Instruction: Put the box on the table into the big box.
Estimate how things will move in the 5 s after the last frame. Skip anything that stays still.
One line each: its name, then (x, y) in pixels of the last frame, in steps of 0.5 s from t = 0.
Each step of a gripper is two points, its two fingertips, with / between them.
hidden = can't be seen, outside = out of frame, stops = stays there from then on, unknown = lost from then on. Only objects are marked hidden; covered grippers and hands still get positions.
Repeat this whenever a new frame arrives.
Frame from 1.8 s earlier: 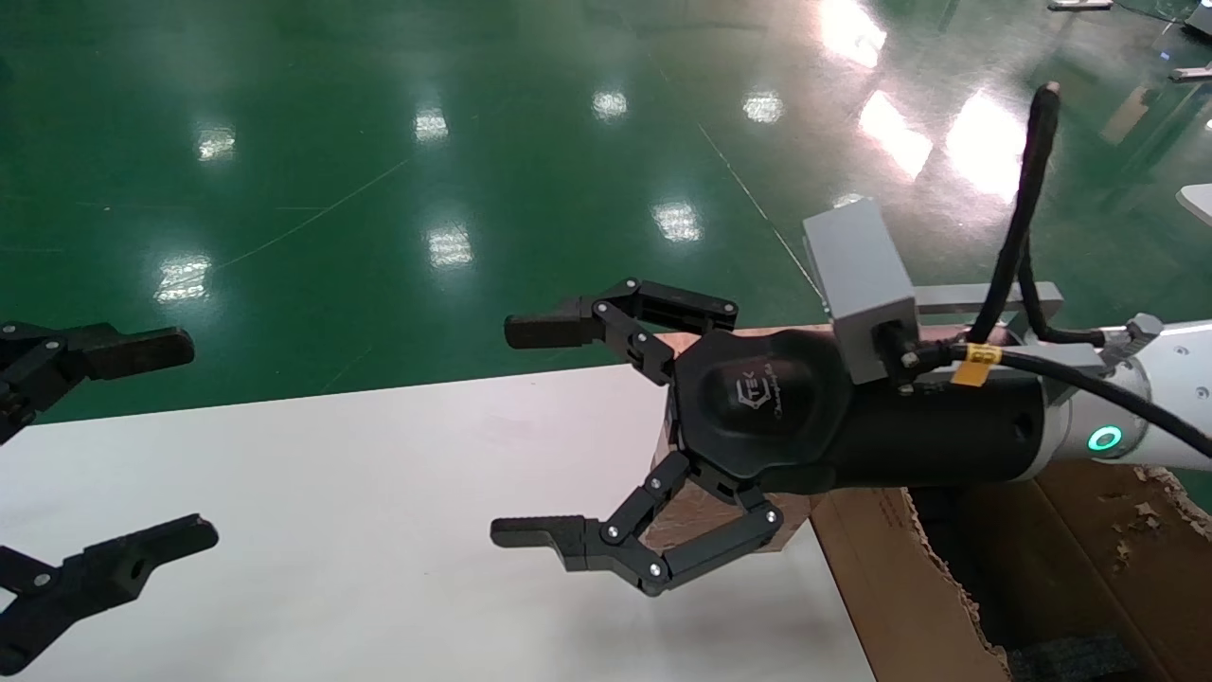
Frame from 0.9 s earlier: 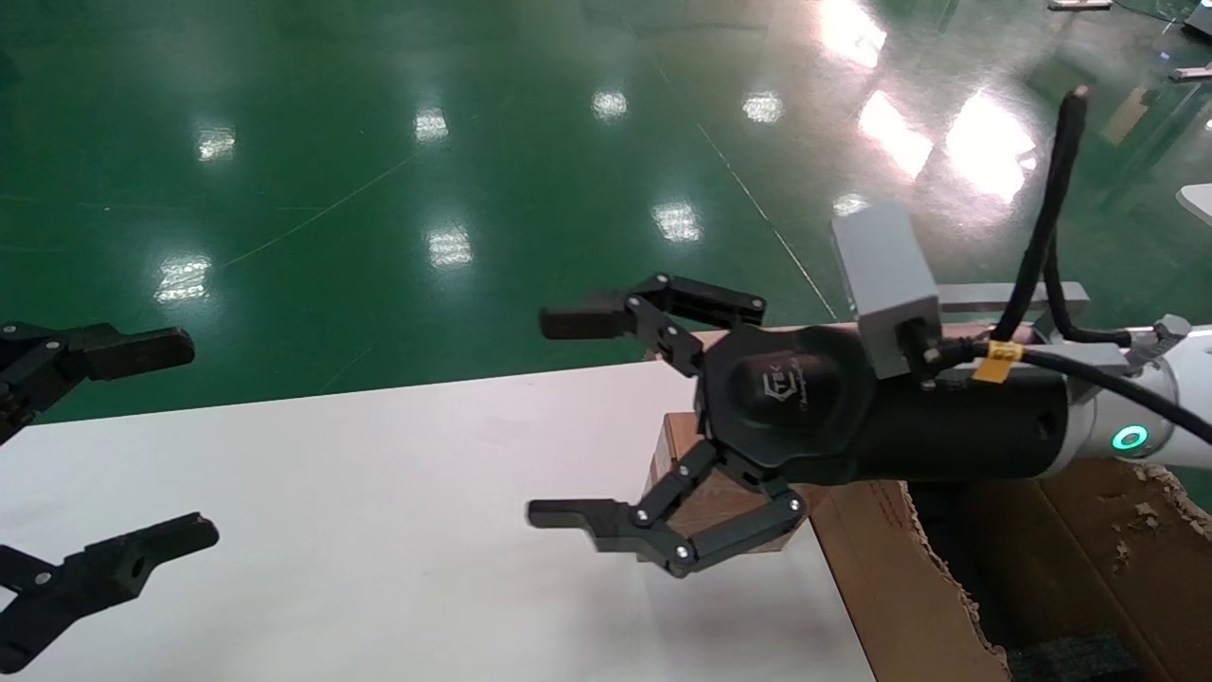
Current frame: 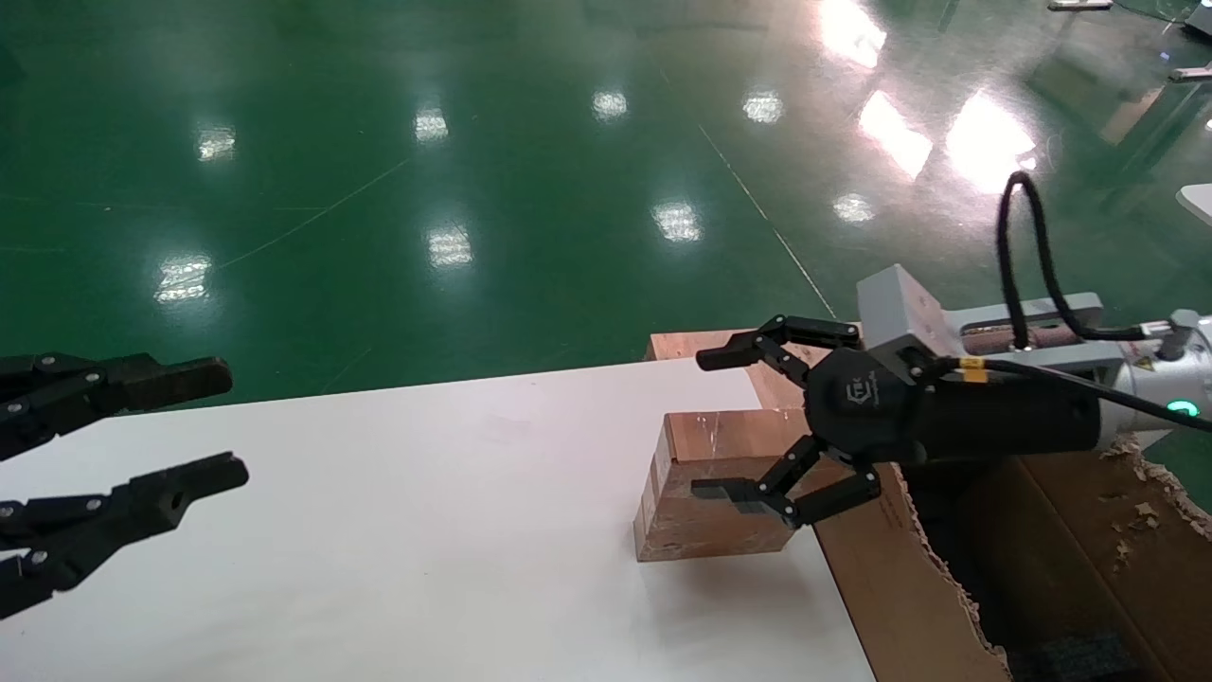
small brown cardboard box: (729, 483) (729, 483) (729, 483) (729, 483) (729, 483) (729, 483) (729, 483) (746, 429) (767, 361) (835, 339) (972, 385)
left gripper: (227, 375)/(244, 470) (239, 404)/(244, 434) (239, 409)/(242, 428) (239, 411)/(240, 426) (239, 411)/(240, 426) (235, 398)/(242, 442) (229, 377)/(244, 468) (215, 364)/(234, 493) (199, 353)/(222, 518) (189, 347)/(214, 532) (189, 347)/(214, 532)
right gripper: (699, 360)/(693, 489) (720, 339)/(714, 453) (734, 366)/(732, 477) (744, 382)/(744, 489) (747, 388)/(750, 492) (745, 393)/(749, 490) (740, 397)/(743, 486) (776, 340)/(762, 421) (822, 267)/(786, 340) (906, 245)/(858, 308) (1045, 297)/(1001, 348)

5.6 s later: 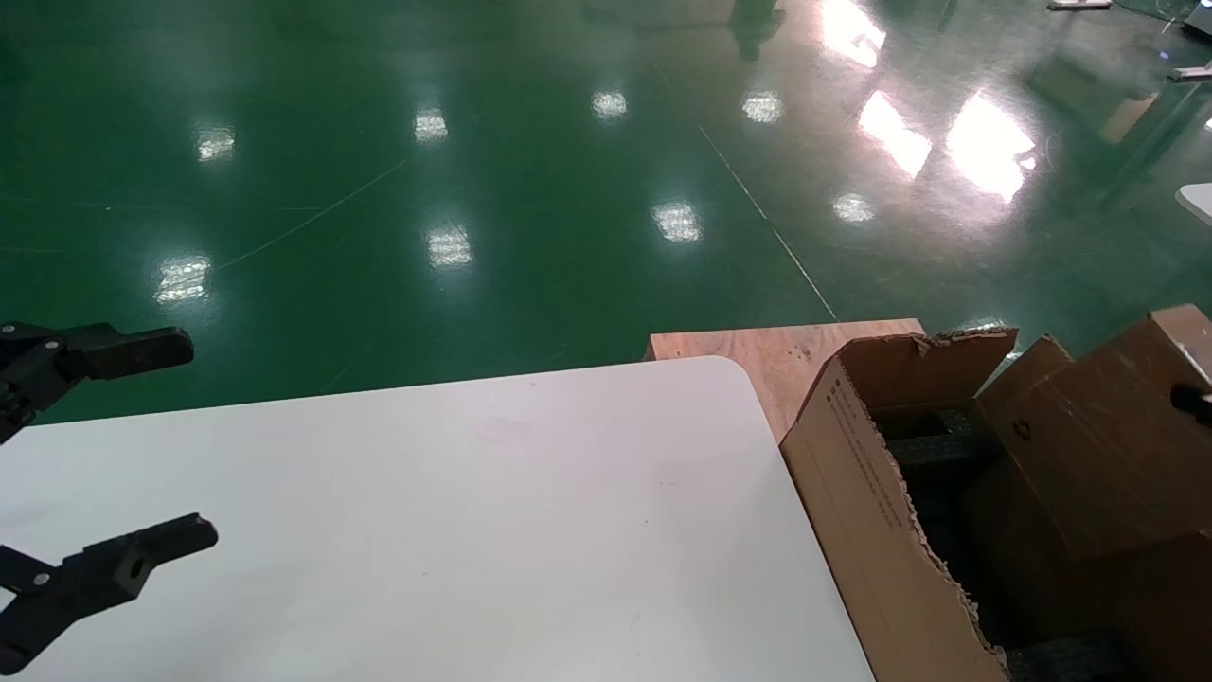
small brown cardboard box: (1136, 441) (1128, 474) (1119, 506) (1117, 508) (1102, 523) (1085, 536) (1085, 548) (1088, 554) (1000, 566) stops
right gripper: (1210, 360)/(1172, 396) (1206, 395)/(1162, 428) (1201, 430)/(1151, 460) (1192, 431)/(1144, 459) (1167, 447)/(1121, 474) (1138, 468)/(1095, 493) (1123, 487)/(1079, 510) (1125, 494)/(1079, 518) (1136, 519)/(1072, 532) (1108, 443)/(1036, 474) (987, 280)/(913, 337)

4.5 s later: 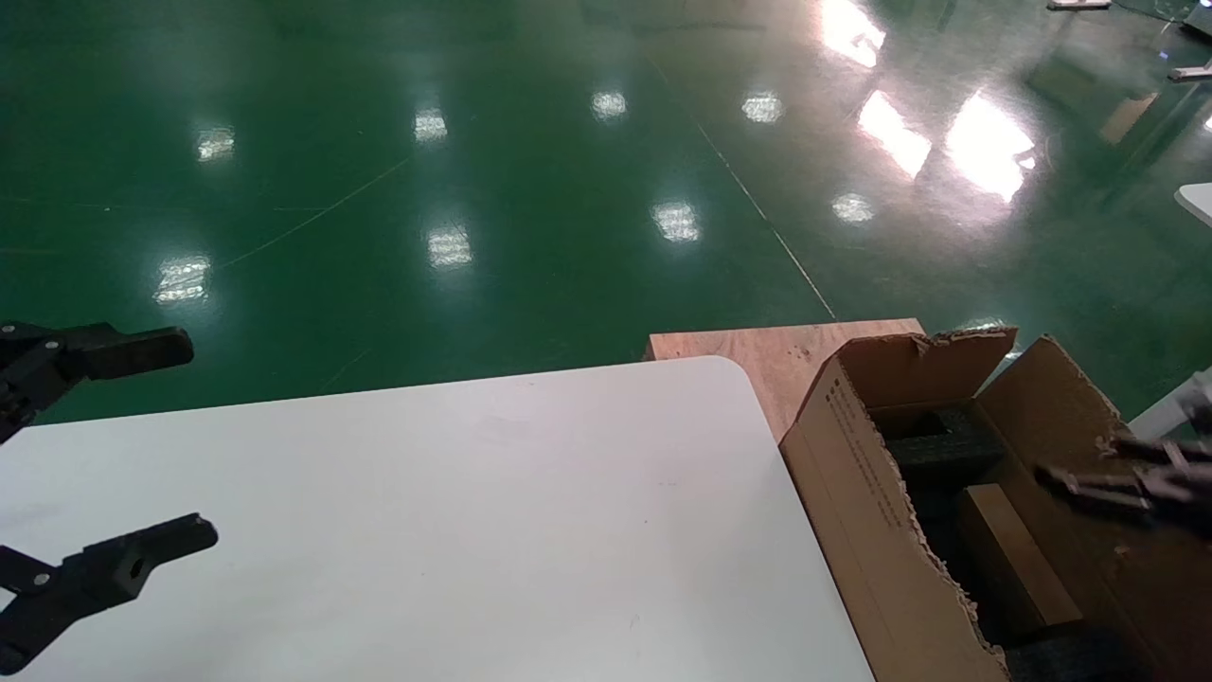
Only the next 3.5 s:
right gripper: (1108, 443)/(1036, 474) (987, 280)/(913, 337) (924, 222)/(854, 296) (837, 195)/(779, 288) (695, 203)/(654, 321) (569, 249)/(541, 399) (512, 304)/(494, 487) (510, 332)/(496, 532)

